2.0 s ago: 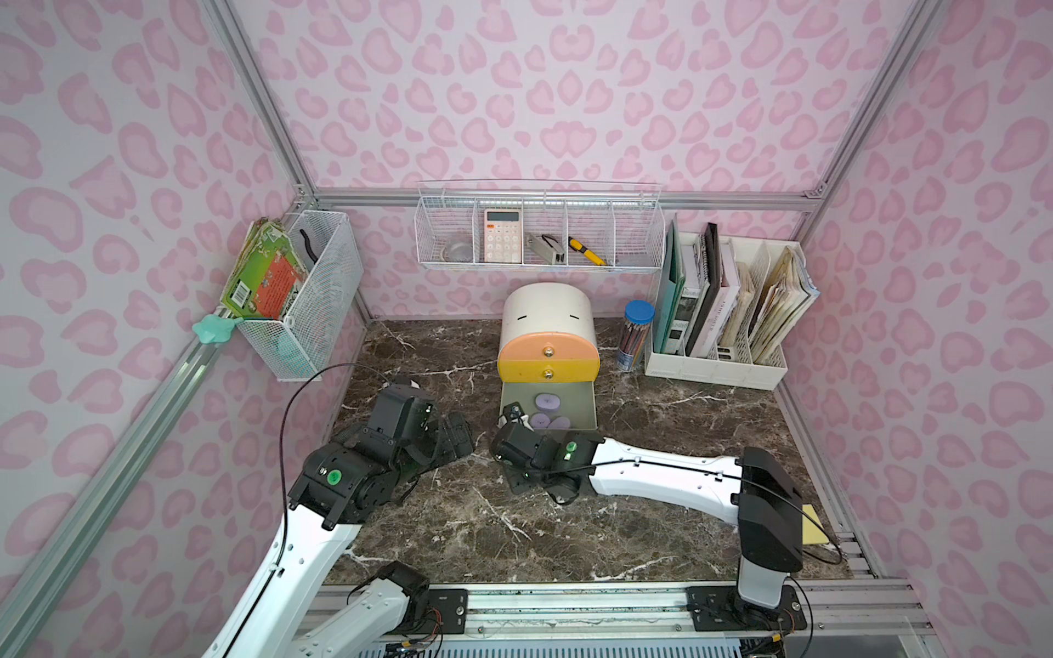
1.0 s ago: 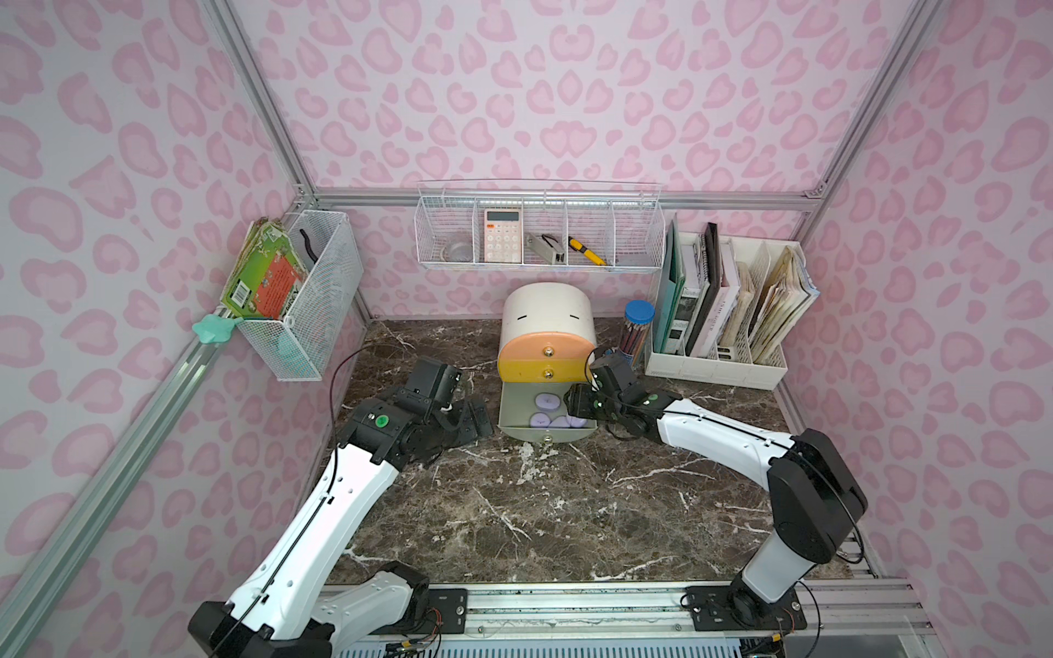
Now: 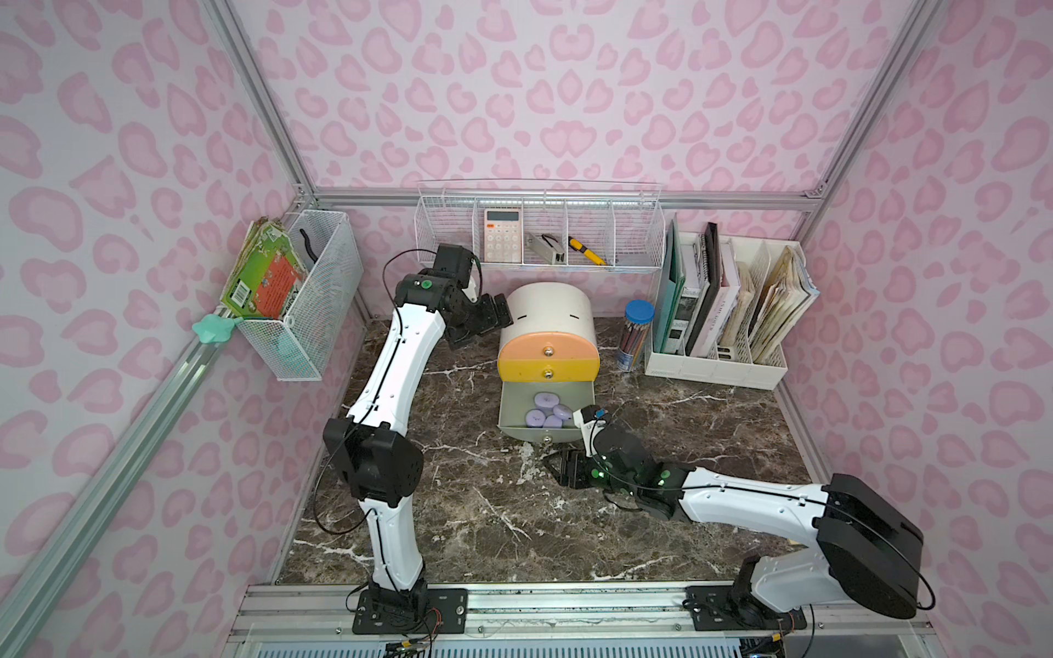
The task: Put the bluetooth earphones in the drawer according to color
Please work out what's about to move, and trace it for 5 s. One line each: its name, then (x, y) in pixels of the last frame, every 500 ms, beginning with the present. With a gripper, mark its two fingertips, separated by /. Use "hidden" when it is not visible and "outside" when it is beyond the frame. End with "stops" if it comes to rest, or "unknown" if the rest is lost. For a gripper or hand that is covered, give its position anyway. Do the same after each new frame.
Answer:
white, orange and yellow drawer cabinet: (548, 336) (550, 336) (559, 336) (561, 336) (564, 336) stops
grey-green drawer: (548, 411) (548, 411) (559, 400) (564, 396) (566, 396) (568, 381) (569, 373) stops
purple earphone case: (535, 418) (535, 418) (550, 403) (551, 401) (553, 400) (554, 383) hidden hidden hidden hidden hidden
purple earphone case: (553, 423) (553, 423) (566, 406) (569, 403) (571, 403) (572, 385) hidden hidden hidden hidden hidden
purple earphone case: (563, 413) (563, 413) (574, 398) (576, 395) (577, 395) (579, 379) hidden hidden hidden hidden hidden
robot's right gripper: (545, 460)/(566, 458) (558, 441)/(568, 444) (566, 411)/(572, 414) (574, 417)/(579, 420) (579, 416)/(583, 420) (573, 395)/(575, 399) (573, 376)/(575, 381) (578, 379)/(581, 383) (579, 380)/(581, 385) (584, 373)/(587, 379) (602, 316)/(617, 329)

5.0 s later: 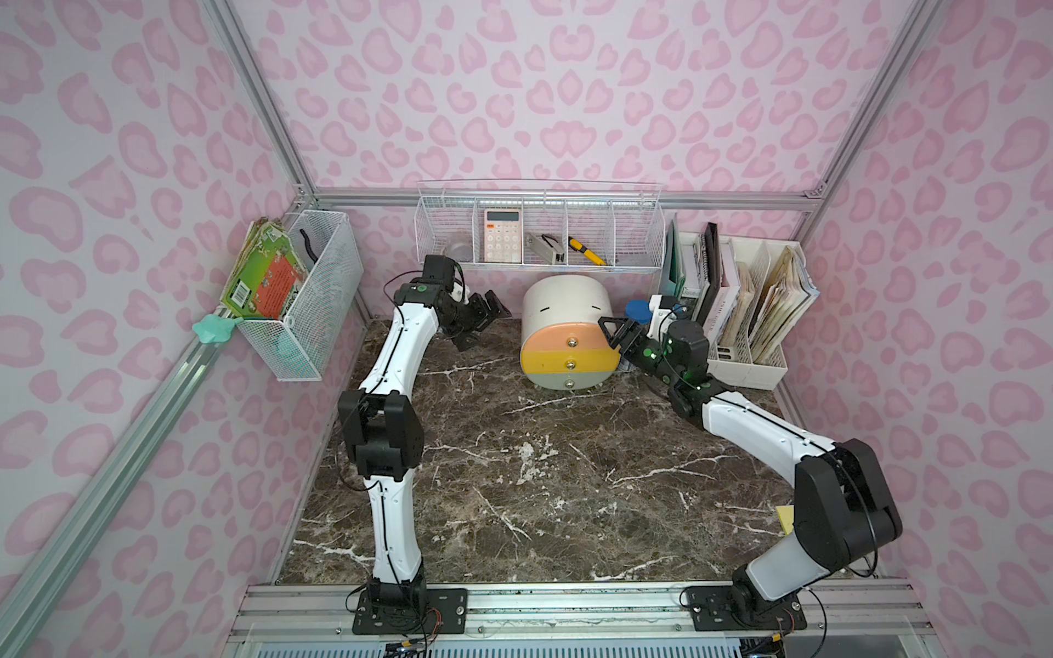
white, orange and yellow drawer cabinet: (569, 331) (567, 331) (565, 332) (555, 344) (565, 373) (569, 395) stops
grey-green drawer: (569, 367) (567, 368) (565, 368) (555, 382) (565, 411) (569, 434) stops
robot's left gripper: (483, 339)/(509, 314) (497, 333)/(518, 307) (504, 341)/(522, 315) (508, 347)/(525, 321) (515, 378)/(537, 355) (502, 392)/(530, 367) (450, 406)/(487, 382) (393, 421)/(435, 398) (376, 432)/(414, 409) (386, 433)/(423, 414) (385, 421)/(425, 406)
robot's right gripper: (601, 319)/(615, 331) (594, 297)/(616, 312) (582, 295)/(605, 306) (571, 320)/(597, 329) (580, 354)/(609, 362) (601, 376)/(630, 384) (669, 371)/(707, 378) (728, 412)/(774, 424) (734, 416)/(776, 431) (696, 411)/(739, 412) (700, 397)/(744, 400)

